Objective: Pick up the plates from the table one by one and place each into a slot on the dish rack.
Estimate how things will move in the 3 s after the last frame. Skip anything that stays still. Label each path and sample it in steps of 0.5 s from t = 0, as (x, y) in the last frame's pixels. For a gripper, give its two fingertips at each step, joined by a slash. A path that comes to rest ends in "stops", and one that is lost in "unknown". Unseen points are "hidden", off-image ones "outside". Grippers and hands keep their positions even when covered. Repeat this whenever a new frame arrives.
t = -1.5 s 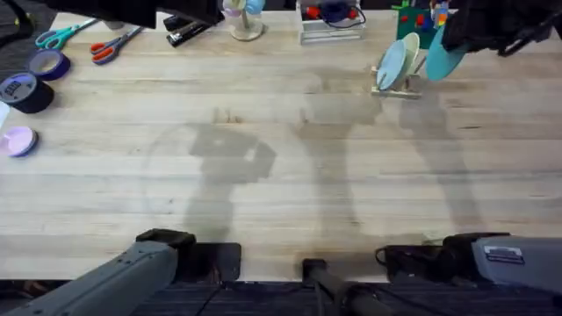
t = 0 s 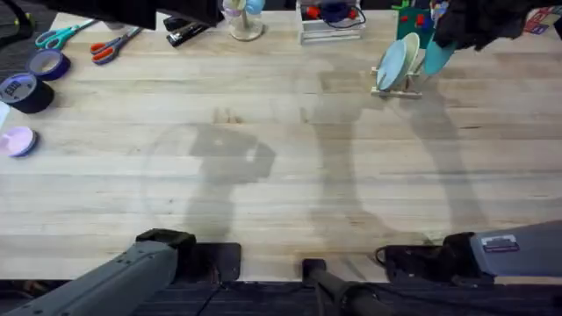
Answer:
teal plate: (441, 48) (429, 56) (425, 59) (421, 63) (416, 66) stops
robot's right gripper: (449, 44)/(450, 44) (433, 55)/(433, 55) (433, 50)/(433, 50) (427, 58)/(428, 58) (424, 58)/(431, 59) (421, 67)/(452, 69) (456, 83)/(507, 86)

